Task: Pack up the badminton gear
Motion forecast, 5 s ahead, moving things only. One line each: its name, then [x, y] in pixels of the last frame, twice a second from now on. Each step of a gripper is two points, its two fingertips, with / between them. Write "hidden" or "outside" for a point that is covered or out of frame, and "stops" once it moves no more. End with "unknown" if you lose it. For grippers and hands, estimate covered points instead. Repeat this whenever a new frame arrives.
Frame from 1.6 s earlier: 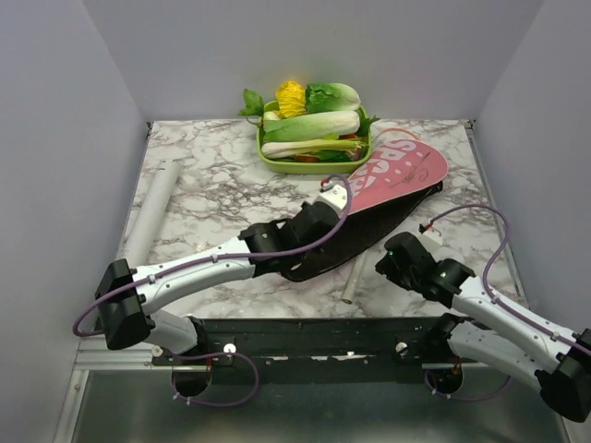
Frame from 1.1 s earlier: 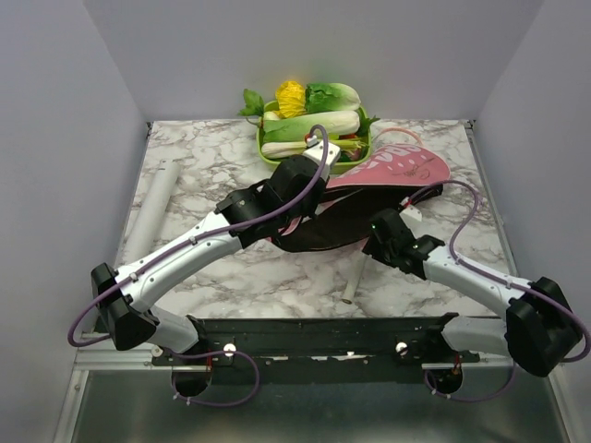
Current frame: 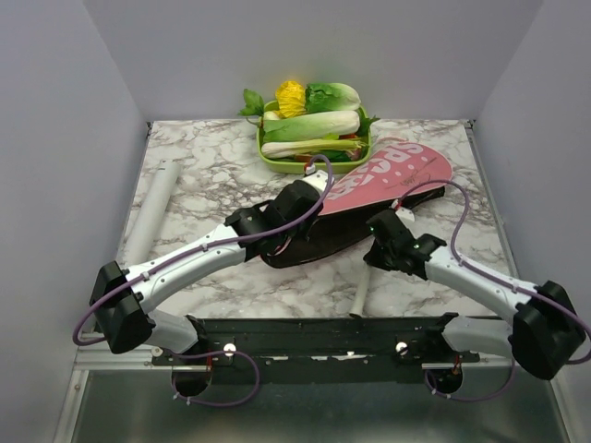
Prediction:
pink racket bag: [364, 200] [365, 201] [367, 202] [366, 204] [365, 205] [363, 204] [365, 201] [366, 199] [363, 202] [360, 212] [360, 228]
pink badminton racket: [378, 225] [365, 270] [356, 299] [356, 299] [356, 299] [352, 303] [374, 330] [390, 339] [396, 331] [386, 319] [371, 284]
robot's left gripper: [306, 219]/[306, 219] [310, 218]/[310, 218] [310, 225]/[310, 225] [308, 226]/[308, 226] [306, 228]/[306, 228] [304, 229]/[304, 229] [306, 228]/[306, 228] [305, 222]/[305, 222] [300, 229]/[300, 229] [306, 248]/[306, 248] [318, 280]/[318, 280]
robot's right gripper: [370, 260]/[370, 260] [369, 315]/[369, 315] [353, 331]/[369, 330] [345, 283]/[364, 284] [348, 268]/[360, 268] [349, 271]/[349, 271] [361, 319]/[361, 319] [396, 345]/[396, 345] [396, 326]/[396, 326] [382, 297]/[382, 297] [373, 256]/[373, 256]

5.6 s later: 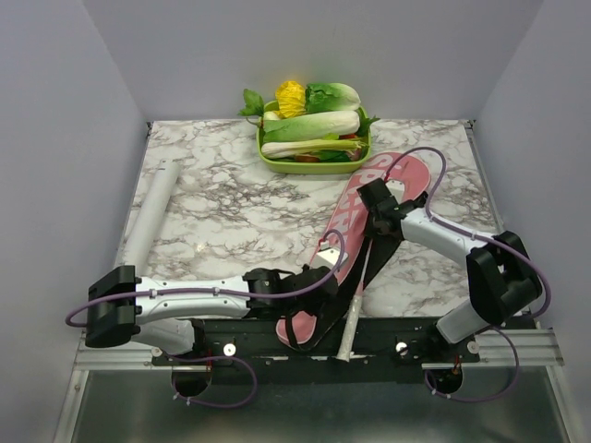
pink badminton racket: [368, 253] [363, 251] [363, 250] [363, 247] [364, 247] [364, 246] [364, 243] [367, 240] hidden hidden hidden
robot's left gripper: [326, 301]/[326, 301] [329, 307]/[329, 307] [331, 304]/[331, 304] [331, 299]/[331, 299] [333, 298]/[333, 298] [311, 269]/[319, 274] [291, 286]/[296, 288] [296, 289]/[299, 290] [298, 296]/[301, 298] [292, 293]/[296, 295] [312, 267]/[316, 269]
robot's right gripper: [374, 232]/[374, 232] [368, 226]/[381, 230] [364, 277]/[376, 277] [349, 306]/[357, 308] [334, 305]/[341, 308] [334, 305]/[336, 307] [333, 300]/[335, 302] [337, 293]/[340, 295] [331, 285]/[333, 287] [330, 275]/[337, 280] [369, 267]/[383, 275]

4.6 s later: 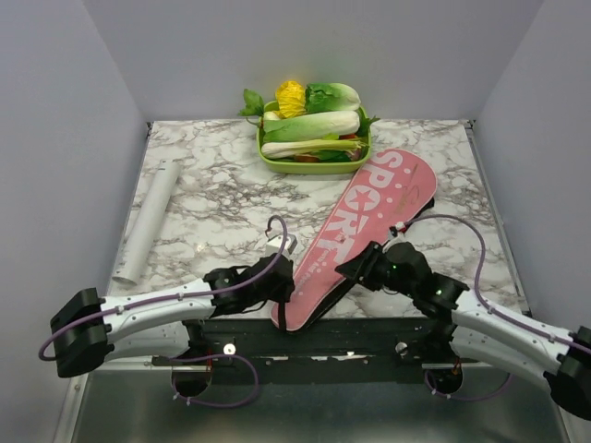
pink racket bag: [361, 230] [361, 230] [361, 229] [352, 221] [335, 215] [327, 212] [327, 212] [327, 212] [327, 212] [325, 212] [322, 210]
robot's left gripper: [290, 286]/[295, 287] [321, 269]/[325, 271] [340, 276]/[344, 278] [306, 266]/[310, 267] [261, 244]/[265, 244] [265, 246]/[270, 246] [271, 246]/[276, 246] [271, 248]/[276, 248] [269, 244]/[274, 243] [256, 235]/[261, 234] [252, 242]/[258, 241]
robot's right gripper: [337, 267]/[345, 272] [376, 263]/[391, 272] [412, 230]/[425, 244] [423, 218]/[436, 232] [414, 219]/[422, 224] [402, 233]/[411, 237] [400, 236]/[409, 240] [401, 235]/[406, 237] [403, 235]/[403, 235] [400, 235]/[400, 235] [378, 239]/[378, 239]

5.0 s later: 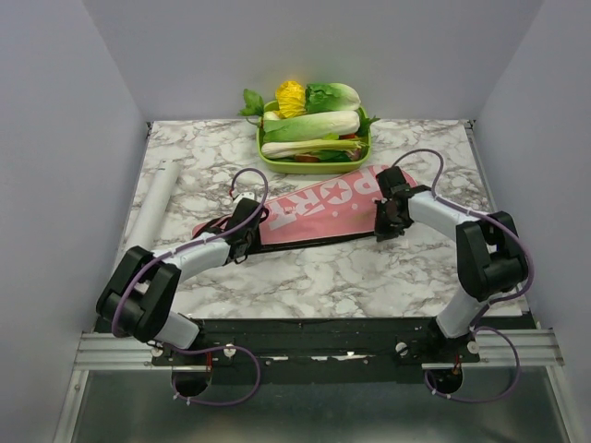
pink racket bag: [322, 210] [322, 211] [325, 214] [336, 216] [354, 211] [363, 209] [373, 216] [380, 222] [380, 228] [386, 232] [390, 232]
robot's left gripper: [252, 242]/[258, 241] [254, 240]/[259, 240] [265, 243]/[270, 243] [263, 221]/[271, 222] [241, 252]/[249, 252] [242, 261]/[250, 260] [252, 256]/[252, 256] [258, 264]/[258, 264] [269, 290]/[269, 290] [276, 294]/[276, 294] [282, 297]/[284, 297]
robot's right gripper: [377, 239]/[377, 239] [311, 246]/[311, 246] [278, 258]/[278, 258] [316, 254]/[316, 254] [341, 256]/[341, 256] [340, 257]/[340, 257] [321, 271]/[321, 271] [270, 288]/[270, 288] [267, 310]/[267, 310] [301, 322]/[301, 322] [305, 322]/[305, 322]

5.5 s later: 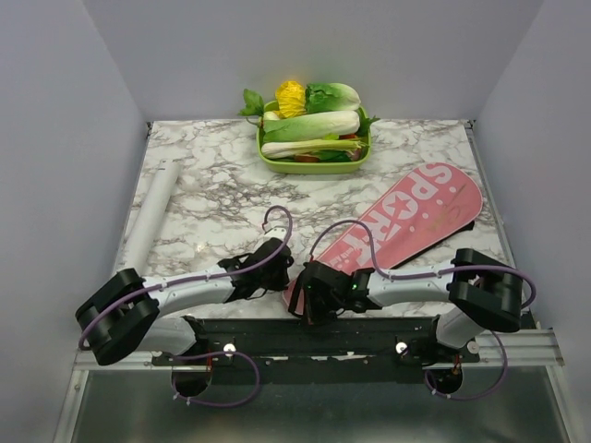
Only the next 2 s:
robot's left gripper: [287, 279]/[289, 280] [300, 292]/[301, 293] [300, 296]/[302, 296] [286, 291]/[295, 293] [266, 253]/[297, 261]
robot's right gripper: [301, 327]/[301, 327] [297, 331]/[297, 331] [295, 329]/[300, 329] [300, 298]/[323, 299] [328, 241]/[359, 241]

